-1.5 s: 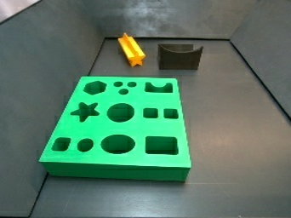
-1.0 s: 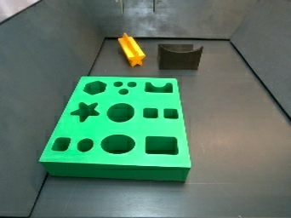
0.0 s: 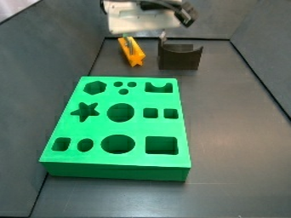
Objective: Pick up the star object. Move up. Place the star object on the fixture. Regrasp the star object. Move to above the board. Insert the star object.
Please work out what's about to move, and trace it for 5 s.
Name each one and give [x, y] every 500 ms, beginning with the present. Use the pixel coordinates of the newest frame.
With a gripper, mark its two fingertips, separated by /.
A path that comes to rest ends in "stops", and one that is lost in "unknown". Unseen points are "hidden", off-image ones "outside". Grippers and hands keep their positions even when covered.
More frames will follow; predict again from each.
yellow star peg: [131, 50] [131, 50] [131, 50] [131, 50] [131, 49] [130, 48] [129, 35] [129, 16] [132, 4] [142, 2] [156, 4]
gripper: [160, 50]/[134, 54] [151, 52]/[126, 56] [142, 59]/[128, 61] [139, 60]/[129, 61] [139, 61]/[128, 62] [138, 58]/[128, 59] [139, 44]/[127, 46] [139, 27]/[126, 28] [138, 5]/[125, 6] [150, 11]/[136, 11] [164, 14]/[150, 13]

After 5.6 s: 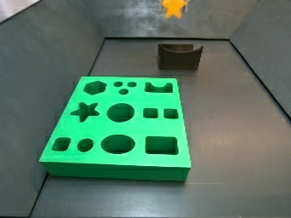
yellow star peg: [174, 5] [185, 5] [182, 10] [182, 14] [181, 30] [181, 40] stops
gripper: [182, 13]/[167, 13] [195, 10]/[179, 11] [195, 9]/[180, 10] [195, 9]/[180, 8] [192, 30]/[177, 29] [196, 47]/[171, 46] [204, 29]/[171, 29] [210, 3]/[174, 3] outside outside outside

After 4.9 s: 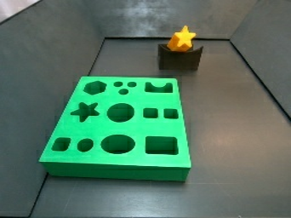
yellow star peg: [181, 41] [181, 41] [181, 41] [181, 41] [181, 41] [181, 41] [181, 41] [181, 39] [186, 24] [188, 5] [186, 0]
gripper: outside outside outside outside outside [203, 15]/[171, 14] [199, 37]/[170, 38] [191, 45]/[178, 45] [196, 26]/[182, 27] [202, 2]/[186, 3] outside

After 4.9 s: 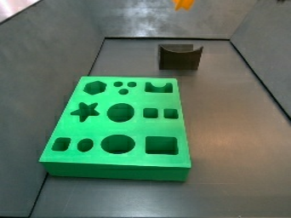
yellow star peg: [186, 0] hidden [145, 0] [142, 3] [139, 5] [135, 13] [132, 22] [127, 30] [100, 42] [88, 48] [82, 55]
gripper: outside outside outside outside outside outside outside [140, 3]/outside [110, 32]/[86, 26] [95, 42]/[73, 35] [89, 49]/[67, 41]

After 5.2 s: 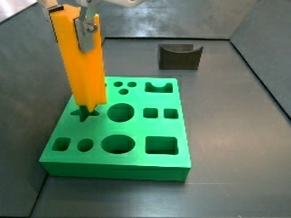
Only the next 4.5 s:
yellow star peg: [82, 57] [83, 65] [73, 74] [73, 77] [80, 83] [84, 88] [91, 92] [95, 92] [101, 90] [107, 88]
green shape board: [119, 125] [119, 125] [119, 125] [121, 126] [121, 128] [123, 129] [131, 130] [133, 127] [138, 124] [143, 120]
gripper: [88, 49]/[67, 41] [89, 60]/[70, 52] [76, 67]/[60, 57] [80, 71]/[64, 61] [84, 83]/[69, 73] [87, 86]/[73, 76] [95, 91]/[80, 82] [102, 91]/[86, 82] [115, 86]/[100, 78] [114, 87]/[99, 79]

